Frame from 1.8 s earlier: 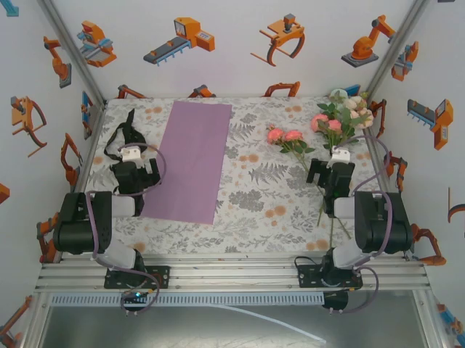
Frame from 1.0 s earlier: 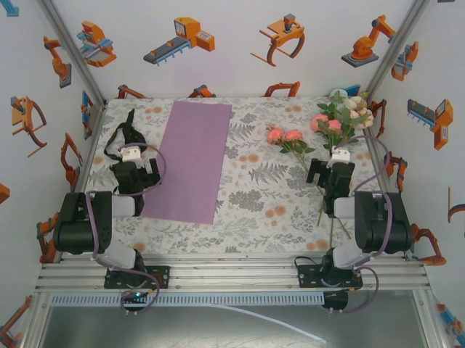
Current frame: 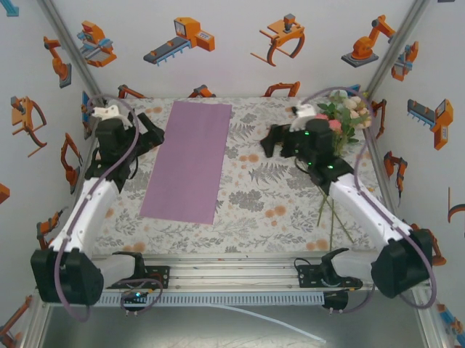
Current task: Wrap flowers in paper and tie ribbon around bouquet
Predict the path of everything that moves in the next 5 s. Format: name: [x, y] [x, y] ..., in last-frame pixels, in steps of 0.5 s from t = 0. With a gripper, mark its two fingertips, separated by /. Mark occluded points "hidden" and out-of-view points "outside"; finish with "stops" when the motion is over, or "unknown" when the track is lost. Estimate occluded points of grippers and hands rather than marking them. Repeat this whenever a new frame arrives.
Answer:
pink and purple wrapping paper: [187, 163] [187, 163] [186, 163] [186, 163] [186, 163] [188, 167] [192, 172] [192, 173] [193, 173] [198, 170] [206, 166]
robot's left gripper: [130, 133]/[153, 122] [143, 150]/[161, 145] [151, 144]/[164, 140] [154, 144]/[164, 142] [157, 145]/[164, 143] [161, 142]/[161, 142] [170, 146]/[170, 146] [167, 147]/[167, 147] [164, 148]/[164, 148] [149, 141]/[160, 130] [162, 178]/[164, 176]
robot's right gripper: [266, 131]/[288, 128] [200, 179]/[217, 172] [205, 182]/[213, 179] [206, 183]/[212, 180] [206, 183]/[212, 180] [205, 183]/[215, 178] [193, 207]/[206, 186] [166, 231]/[175, 206] [166, 218]/[171, 205] [188, 195]/[188, 195] [210, 171]/[210, 171]

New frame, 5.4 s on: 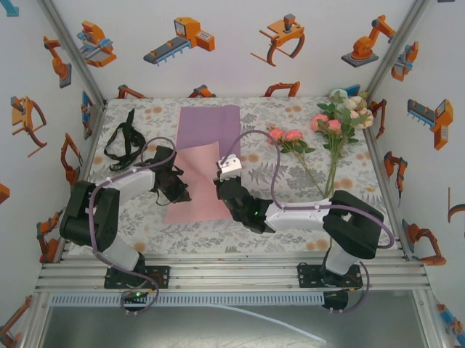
pink and purple wrapping paper: [206, 165] [213, 167] [220, 168] [224, 168] [225, 167] [226, 166] [226, 167] [224, 165] [219, 162] stops
pink flower stem: [300, 159] [300, 159] [300, 159] [301, 160] [303, 161] [304, 161] [304, 161] [304, 161] [304, 161] [308, 160] [318, 137]
robot's left gripper: [181, 191]/[181, 191] [180, 192]/[180, 191] [166, 177]/[167, 176] [169, 169]/[173, 167] [175, 183]/[178, 181] [154, 164]/[157, 162] [169, 163]/[176, 160] [169, 167]/[176, 164] [166, 164]/[175, 162] [165, 158]/[179, 155] [158, 163]/[177, 159]
robot's right gripper: [221, 168]/[221, 168] [256, 190]/[262, 190] [270, 197]/[288, 197] [258, 165]/[268, 165] [264, 179]/[268, 179] [252, 208]/[256, 208] [264, 147]/[271, 149] [272, 148]/[282, 150] [306, 166]/[322, 167] [308, 174]/[316, 174] [319, 166]/[319, 166]

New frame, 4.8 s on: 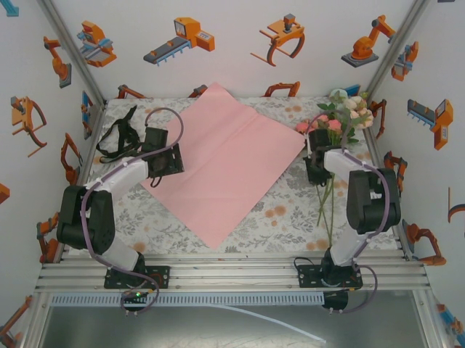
pink flower stem: [314, 158] [325, 105] [222, 91] [187, 104] [184, 119] [186, 125] stops
peach flower stem: [343, 139] [343, 139] [343, 139] [343, 139] [343, 139] [343, 139] [343, 139] [343, 140] [343, 140] [340, 124] [336, 108]
robot's left gripper: [161, 161]/[177, 159] [153, 156]/[176, 151] [153, 158]/[176, 151] [155, 171]/[177, 163] [156, 174]/[179, 166] [158, 176]/[180, 168] [174, 171]/[195, 165] [189, 167]/[210, 165] stops
robot's right gripper: [314, 174]/[315, 174] [325, 136]/[325, 136] [226, 111]/[226, 111] [185, 124]/[185, 124] [188, 131]/[190, 131] [194, 120]/[201, 121] [277, 108]/[285, 110] [334, 156]/[345, 160] [334, 164]/[337, 165] [334, 162]/[338, 163] [339, 156]/[339, 156]

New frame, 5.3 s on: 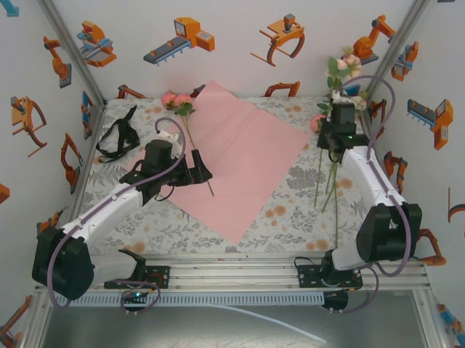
pink and purple wrapping paper: [221, 160] [221, 162] [221, 164] [221, 167] stops
peach flower stem: [334, 98] [283, 98] [232, 98] [192, 98] [197, 102] [199, 111] [201, 120] [203, 127] stops
robot's left gripper: [185, 166]/[206, 163] [184, 163]/[205, 162] [176, 167]/[198, 166] [174, 169]/[197, 166] [153, 170]/[177, 163] [152, 174]/[176, 166] [159, 173]/[181, 166] [194, 166]/[212, 167] [210, 168]/[227, 173] [208, 169]/[226, 174] [206, 168]/[225, 173]
robot's right gripper: [326, 130]/[326, 130] [238, 102]/[238, 102] [203, 119]/[203, 119] [203, 130]/[203, 130] [206, 128]/[206, 128] [206, 142]/[207, 142] [206, 140]/[214, 140] [281, 116]/[294, 117] [335, 149]/[346, 152] [334, 157]/[339, 158] [336, 156]/[337, 156]

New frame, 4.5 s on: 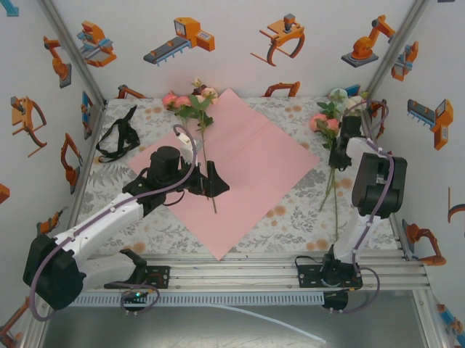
pink flower stem: [331, 153] [331, 152] [333, 147] [331, 150] [330, 153] [332, 149] [320, 125] [269, 102] [223, 103] [218, 116] [218, 120]
robot's left gripper: [208, 169]/[226, 174] [206, 168]/[225, 173] [206, 167]/[225, 172] [205, 167]/[224, 172] [205, 167]/[224, 171] [204, 166]/[224, 171] [198, 164]/[219, 168] [180, 159]/[204, 161] [171, 166]/[196, 167] stops
robot's right gripper: [334, 157]/[339, 158] [336, 156]/[337, 156] [338, 150]/[339, 150] [334, 154]/[341, 155] [336, 163]/[341, 164] [338, 163]/[338, 163] [335, 136]/[335, 136] [273, 112]/[273, 112] [224, 114]/[224, 114] [221, 127]/[221, 127] [219, 126]/[226, 127]

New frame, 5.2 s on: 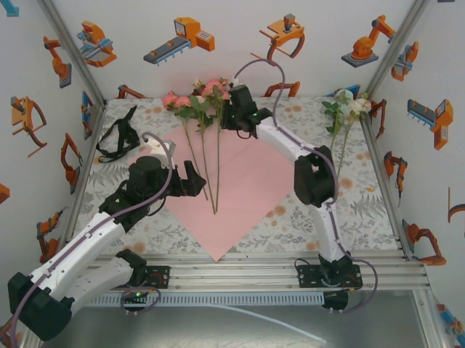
pale blue flower stem: [334, 127] [334, 127] [334, 127] [333, 127] [333, 112] [302, 88] [241, 96] [233, 109] [235, 120] [238, 130] [238, 130]
robot's left gripper: [176, 166]/[200, 168] [198, 164]/[217, 169] [198, 165]/[217, 170] [195, 165]/[215, 170] [194, 165]/[214, 170] [183, 167]/[206, 170] [176, 169]/[200, 171] [175, 170]/[199, 172] [176, 170]/[200, 173] [194, 163]/[213, 170] [201, 165]/[219, 173]
robot's right gripper: [224, 113]/[232, 114] [317, 108]/[328, 109] [332, 132]/[344, 134] [331, 135]/[339, 136] [337, 134]/[337, 134] [293, 98]/[293, 98] [237, 115]/[237, 115] [233, 127]/[236, 127] [234, 124]/[243, 125] [284, 99]/[302, 101] [341, 121]/[357, 125]

